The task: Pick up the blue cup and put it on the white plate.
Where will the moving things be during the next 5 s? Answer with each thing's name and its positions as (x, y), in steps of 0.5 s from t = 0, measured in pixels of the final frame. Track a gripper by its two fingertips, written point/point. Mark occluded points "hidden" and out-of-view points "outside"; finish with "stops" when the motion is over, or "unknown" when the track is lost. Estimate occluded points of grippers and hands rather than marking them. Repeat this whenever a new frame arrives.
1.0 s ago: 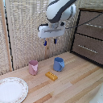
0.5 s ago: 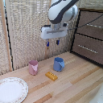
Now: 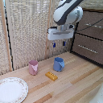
blue cup: (59, 64) (59, 64) (59, 64) (59, 64) (59, 64) (58, 64) (57, 62) (54, 57) (47, 52) (39, 47) (31, 42)
gripper: (63, 45)/(55, 46) (67, 47)/(58, 48) (68, 52)/(59, 52) (68, 58)/(60, 59) (67, 63)/(59, 63) (65, 62)/(58, 63) (61, 62)/(59, 62) (58, 58)/(58, 58) (54, 47)/(53, 47) (46, 38)/(46, 38) (37, 38)/(36, 38)

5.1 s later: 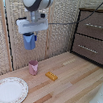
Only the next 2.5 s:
blue cup: (29, 41) (18, 54) (7, 67) (7, 82) (11, 87) (10, 87)
gripper: (35, 39)/(34, 40) (22, 47)/(22, 47) (12, 64)/(11, 64) (11, 80)/(10, 80) (14, 86)/(14, 86) (15, 83)/(13, 84)

